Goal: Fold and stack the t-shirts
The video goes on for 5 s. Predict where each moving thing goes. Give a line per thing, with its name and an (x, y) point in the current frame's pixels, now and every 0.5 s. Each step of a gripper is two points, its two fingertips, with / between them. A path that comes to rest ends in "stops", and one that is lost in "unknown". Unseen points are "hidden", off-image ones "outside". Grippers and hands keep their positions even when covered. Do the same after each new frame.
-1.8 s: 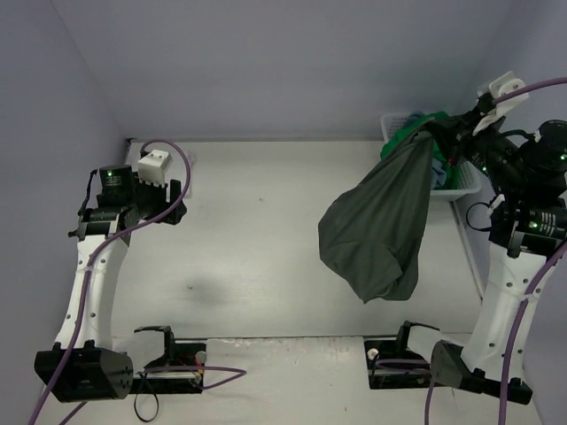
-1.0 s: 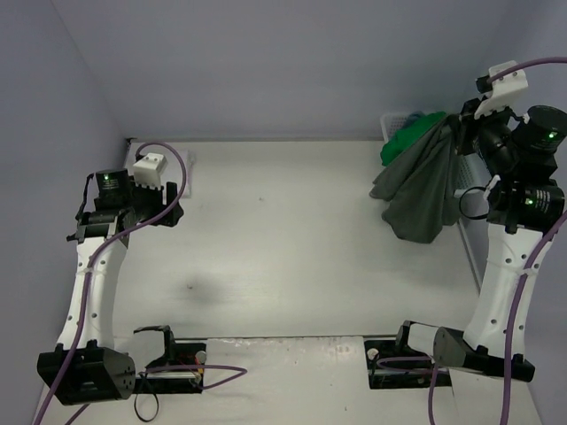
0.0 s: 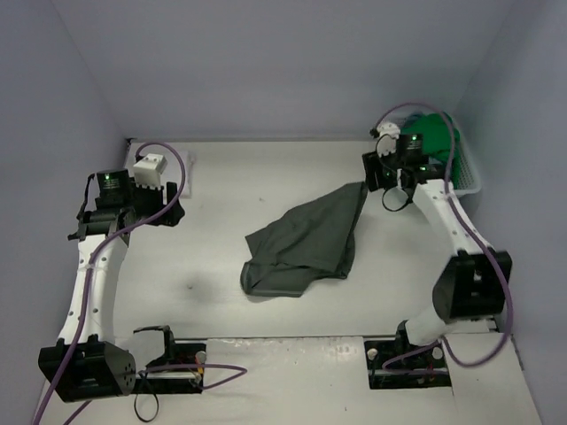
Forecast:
dark grey t-shirt: (307, 243) (307, 245) (307, 244) (307, 244) (308, 243) (318, 238) (322, 237) (322, 239) (324, 237) (321, 231) (322, 231)
robot's left gripper: (162, 211)/(180, 213) (162, 211)/(181, 213) (162, 211)/(180, 213) (162, 211)/(180, 213) (189, 217)/(205, 222) (248, 246)/(258, 258) (281, 248)/(289, 261) (302, 247)/(311, 260) (317, 244)/(317, 244) (307, 223)/(307, 223) (259, 181)/(261, 182)
robot's right gripper: (368, 182)/(382, 177) (355, 209)/(370, 198) (319, 268)/(326, 255) (322, 270)/(328, 258) (331, 251)/(331, 251) (343, 223)/(343, 223) (343, 227)/(343, 227) (362, 222)/(362, 222) (356, 230)/(359, 228) (357, 229)/(357, 229) (358, 225)/(358, 225)

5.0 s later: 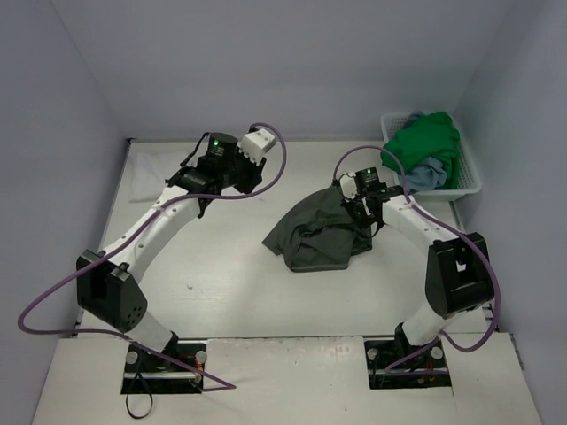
dark grey t-shirt: (322, 231) (322, 231) (322, 231) (322, 231) (322, 231) (312, 224) (297, 214) (281, 206) (273, 203) (272, 204) (279, 189)
robot's left gripper: (259, 181)/(261, 182) (278, 207)/(286, 214) (310, 218)/(317, 225) (309, 212)/(317, 219) (313, 223)/(313, 223) (303, 188)/(303, 188) (277, 155)/(277, 155) (264, 135)/(264, 135) (262, 136)/(262, 136) (256, 142)/(256, 142) (220, 132)/(220, 132)
robot's right gripper: (358, 225)/(358, 225) (357, 221)/(357, 221) (356, 221)/(356, 221) (357, 224)/(357, 224) (358, 224)/(358, 224) (353, 221)/(357, 218) (335, 229)/(345, 222) (308, 242)/(315, 235) (303, 226)/(309, 221) (304, 220)/(304, 220) (372, 160)/(372, 160)

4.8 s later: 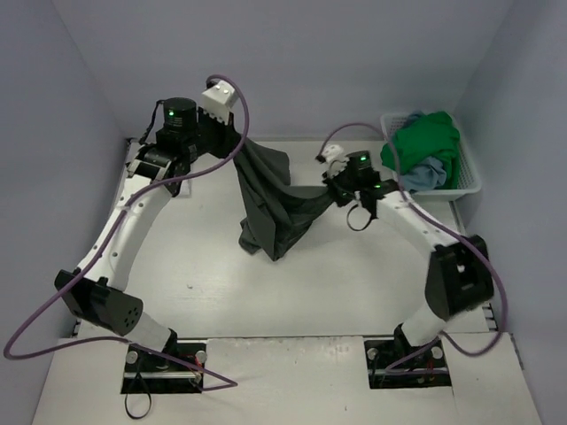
dark grey t-shirt: (276, 197) (283, 180) (287, 191) (293, 216) (291, 220) (281, 216) (283, 227) (285, 237) (282, 242) (279, 236) (278, 236)
robot's left gripper: (238, 140)/(238, 140) (214, 124)/(214, 124) (181, 128)/(181, 128) (180, 166)/(180, 166) (206, 155)/(206, 155) (185, 118)/(185, 118) (156, 147)/(156, 147) (192, 146)/(192, 146) (219, 169)/(219, 169) (196, 147)/(221, 153) (219, 180)/(242, 194)
robot's right gripper: (331, 195)/(331, 195) (385, 152)/(385, 152) (458, 121)/(458, 121) (435, 119)/(435, 119) (362, 137)/(362, 137) (407, 106)/(407, 106) (430, 123)/(430, 123) (384, 117)/(384, 117) (350, 163)/(350, 163) (339, 168)/(347, 164) (325, 219)/(326, 219)

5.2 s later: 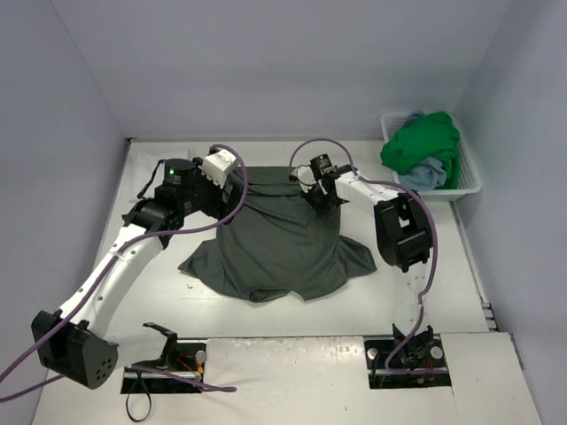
dark grey t-shirt: (278, 236) (284, 235) (289, 237) (293, 242) (279, 227) (265, 220) (264, 221) (268, 220) (277, 218) (286, 216) (291, 215)
robot's left gripper: (215, 191)/(238, 206) (229, 218)/(245, 231) (249, 236)/(254, 239) (258, 231)/(258, 231) (252, 198)/(254, 199) (241, 188)/(253, 190) (230, 198)/(244, 201) (238, 242)/(249, 250) (239, 251)/(250, 260) (254, 269)/(262, 281) (270, 286)/(275, 300)
robot's right gripper: (319, 216)/(319, 216) (332, 217)/(332, 217) (340, 226)/(340, 226) (346, 240)/(346, 240) (325, 262)/(325, 262) (309, 256)/(309, 255) (328, 234)/(328, 234) (336, 236)/(343, 229) (343, 230)/(343, 230) (391, 194)/(391, 194) (389, 209)/(389, 209)

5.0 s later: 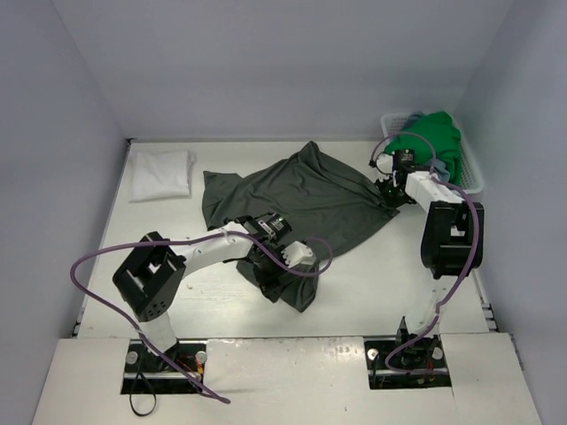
dark grey t-shirt: (291, 215) (291, 215) (291, 215) (291, 215) (291, 215) (291, 215) (289, 212) (282, 203) (282, 197) (341, 222) (346, 225)
robot's left gripper: (270, 286)/(275, 300) (299, 275)/(302, 292) (298, 250)/(304, 267) (298, 262)/(304, 280) (302, 282)/(308, 298) (309, 296)/(309, 296) (289, 255)/(289, 255) (225, 209)/(225, 209) (168, 159)/(168, 159) (173, 173)/(175, 174) (263, 217)/(271, 230)
robot's right gripper: (389, 209)/(389, 209) (387, 211)/(387, 211) (385, 217)/(385, 217) (384, 218)/(384, 218) (382, 218)/(382, 218) (381, 220)/(381, 220) (382, 219)/(382, 219) (394, 185)/(394, 185) (410, 171)/(410, 171) (406, 179)/(406, 179) (400, 189)/(400, 189)

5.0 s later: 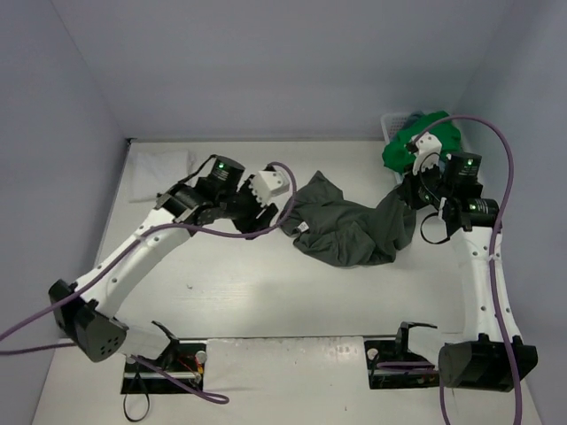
robot's left gripper: (259, 217)/(266, 229) (327, 242)/(332, 258) (331, 242)/(336, 256) (327, 211)/(334, 225) (331, 219)/(338, 232) (329, 233)/(336, 248) (332, 243)/(332, 244) (323, 224)/(324, 224) (270, 171)/(274, 175) (305, 223)/(311, 231) (324, 227)/(329, 236)
robot's right gripper: (400, 189)/(400, 189) (414, 177)/(414, 177) (417, 179)/(417, 179) (415, 181)/(415, 181) stops

